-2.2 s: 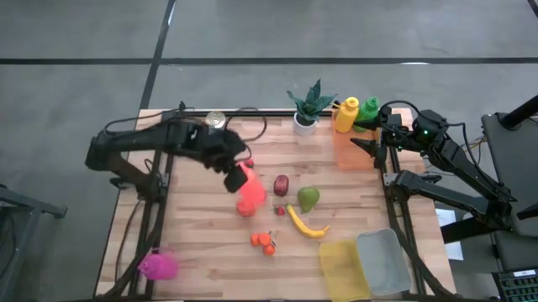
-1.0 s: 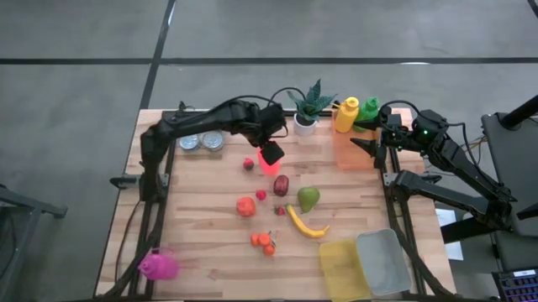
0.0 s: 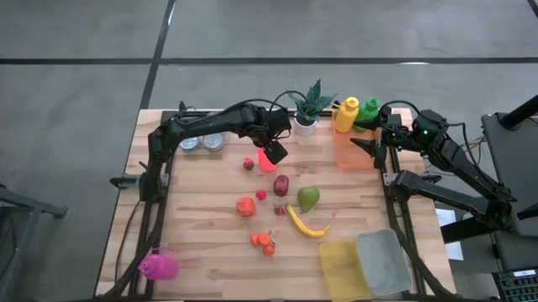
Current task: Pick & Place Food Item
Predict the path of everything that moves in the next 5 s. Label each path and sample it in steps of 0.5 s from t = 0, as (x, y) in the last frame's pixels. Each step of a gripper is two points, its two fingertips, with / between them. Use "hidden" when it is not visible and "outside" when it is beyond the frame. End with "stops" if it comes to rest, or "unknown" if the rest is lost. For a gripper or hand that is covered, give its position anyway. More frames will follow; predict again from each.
yellow squeeze bottle: hidden hidden hidden hidden hidden hidden hidden hidden hidden (277, 12) (271, 25)
robot's left gripper: (265, 139)/(272, 148) (264, 140)/(274, 152) (263, 140)/(275, 152) (258, 114)/(269, 128) (239, 112)/(248, 129) (222, 111)/(229, 128) (222, 111)/(229, 127) (222, 116)/(229, 132) stops
robot's right gripper: (350, 139)/(352, 125) (350, 139)/(352, 125) (350, 139)/(353, 125) (350, 139)/(353, 125) (350, 139)/(353, 125) (350, 139)/(352, 125) (350, 139)/(352, 125) (350, 139)/(352, 125) (350, 139)/(353, 125) (349, 137)/(351, 124) (321, 138)/(321, 122)

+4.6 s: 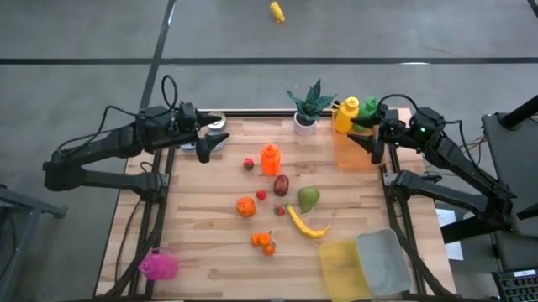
yellow squeeze bottle: (277, 12) (270, 29) (266, 25) (261, 21) stops
robot's right gripper: (346, 135)/(349, 121) (314, 139)/(314, 124) (282, 147)/(281, 131) (275, 156)/(274, 142) (275, 153)/(274, 139) (270, 155)/(269, 137) (267, 159)/(266, 141) (266, 157)/(267, 139) (268, 157)/(268, 141) stops

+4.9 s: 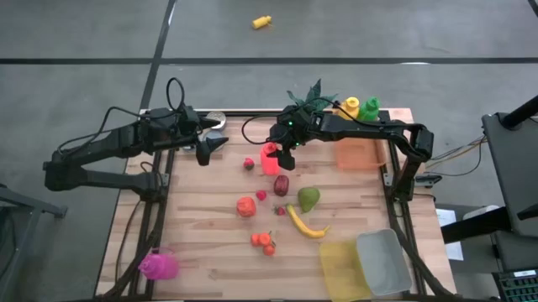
orange squeeze bottle: (270, 159) (290, 149) (311, 139) (331, 131) (344, 128) (346, 126) (351, 127) (358, 130) (365, 134) stops
robot's right gripper: (267, 155)/(267, 145) (268, 149)/(269, 139) (297, 132)/(302, 122) (335, 125)/(342, 116) (348, 117)/(358, 111) (346, 115)/(357, 111) (352, 116)/(364, 114) (366, 120)/(378, 120) (369, 125)/(380, 125) (367, 127)/(379, 127) (365, 128)/(381, 128)

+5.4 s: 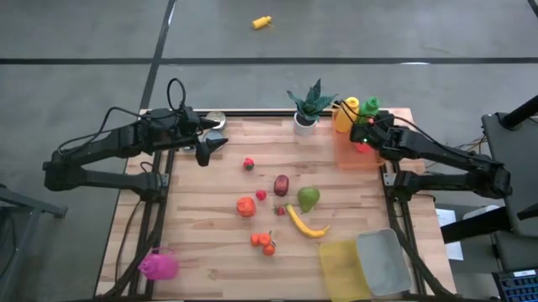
robot's right gripper: (365, 124)/(381, 125) (364, 113)/(381, 111) (346, 123)/(358, 111) (335, 153)/(339, 137) (334, 156)/(338, 140) (329, 158)/(334, 142) (322, 162)/(327, 146) (314, 168)/(319, 152) (317, 172)/(321, 156) stops

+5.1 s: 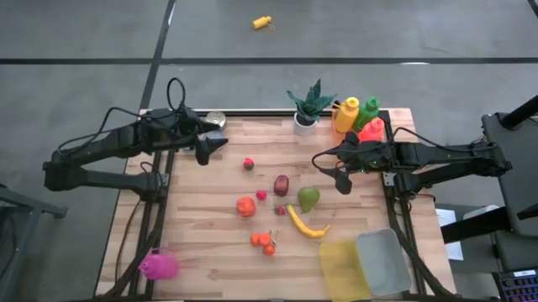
robot's left gripper: (220, 126)/(228, 140) (206, 157)/(217, 164) (199, 181)/(206, 192) (176, 218)/(173, 236) (164, 234)/(163, 254) (151, 246)/(151, 269) (152, 248)/(152, 271) (152, 247)/(154, 269) (146, 249)/(150, 270) stops

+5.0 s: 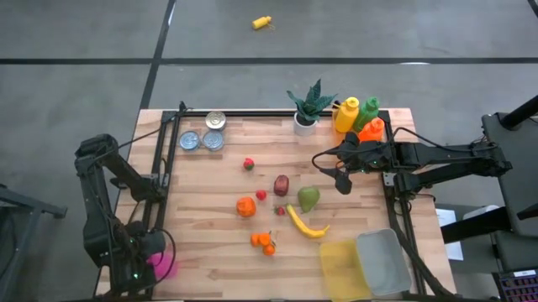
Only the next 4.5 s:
pink squeeze bottle: (159, 267) (168, 258) (177, 250) (219, 213) (251, 183) (259, 154) (268, 146) (270, 150) stops
robot's left gripper: (147, 252)/(151, 268) (149, 253)/(152, 267) (164, 239)/(167, 251) (201, 202)/(206, 212) (231, 175)/(237, 182) (241, 141)/(245, 151) (255, 134)/(260, 144) (258, 141)/(263, 150) stops

